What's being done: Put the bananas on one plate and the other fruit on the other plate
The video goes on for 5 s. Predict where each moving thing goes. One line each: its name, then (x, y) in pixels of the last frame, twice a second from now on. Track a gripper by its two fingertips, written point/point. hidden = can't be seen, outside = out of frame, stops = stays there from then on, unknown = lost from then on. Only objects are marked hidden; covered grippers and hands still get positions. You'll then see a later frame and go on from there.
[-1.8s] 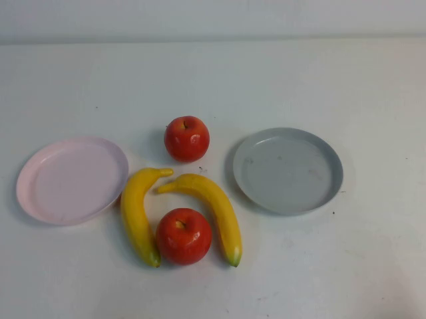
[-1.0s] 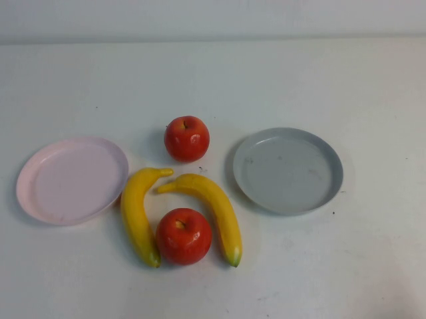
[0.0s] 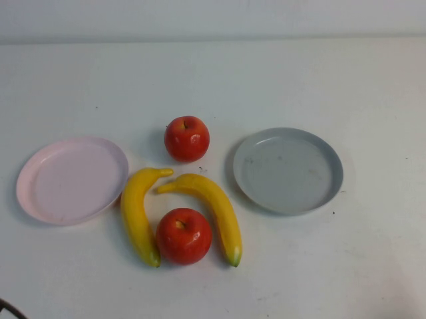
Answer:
robot's left gripper: outside (72, 189)/(72, 189) (155, 182)/(155, 182) (192, 214)/(192, 214) (158, 188)/(158, 188) (169, 205)/(169, 205) (167, 204)/(207, 238) (170, 217)/(209, 249) (168, 200)/(207, 227) (171, 210)/(209, 235) (174, 210)/(212, 235)

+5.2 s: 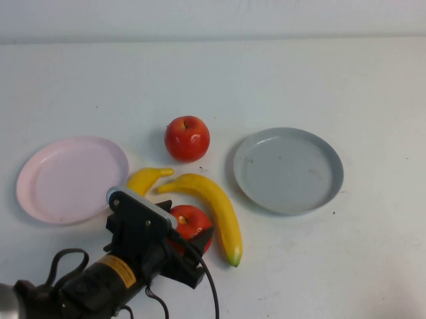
red apple: (186, 233) (184, 209) (44, 167) (44, 183) (43, 185) stops
red apple: (187, 138) (187, 138) (187, 138) (187, 138) (187, 138) (187, 138) (187, 138) (183, 136) (160, 135) (117, 164) (98, 178)
robot's left gripper: (176, 212)/(209, 233) (173, 188)/(208, 210) (23, 148)/(65, 148) (20, 160)/(64, 158) (56, 107)/(104, 115) (177, 107)/(209, 129) (179, 113)/(209, 131) (179, 118)/(206, 132) (143, 96)/(174, 107) (86, 152)/(120, 159) (71, 129)/(113, 138)

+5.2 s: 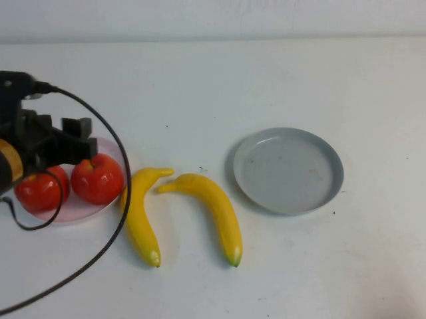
robot's left gripper: (55, 117)/(88, 121) outside outside outside outside outside stops
robot's right gripper: outside outside outside outside outside outside outside outside outside outside (352, 203)/(352, 203)

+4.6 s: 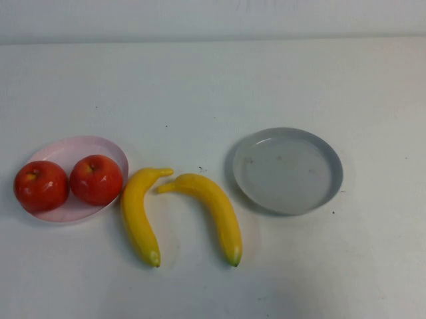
yellow banana: (213, 209) (213, 209) (213, 209) (213, 209) (214, 210) (233, 188) (276, 155) (305, 159) stops
robot's right gripper: outside (317, 206)/(317, 206) (219, 223)/(235, 211) (204, 207)/(227, 194) (208, 208)/(229, 196) (210, 205)/(227, 196) (300, 147)/(319, 143) (301, 159)/(322, 156) (264, 148)/(291, 143) (138, 216)/(166, 203) (118, 221)/(145, 208)

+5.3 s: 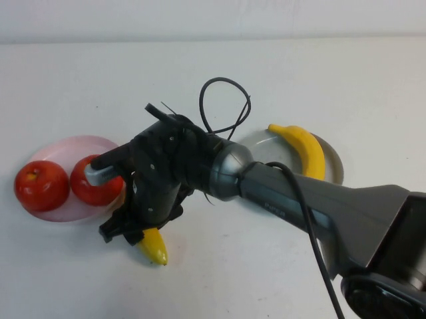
yellow banana: (141, 213) (197, 159) (264, 137) (268, 150) stops
robot's right gripper: (130, 235)/(152, 222) (192, 171)/(210, 162) (257, 162)/(275, 156) (258, 157)/(285, 149) (328, 170)/(335, 168) (380, 239)/(380, 239) (380, 244)/(380, 243) outside outside outside outside

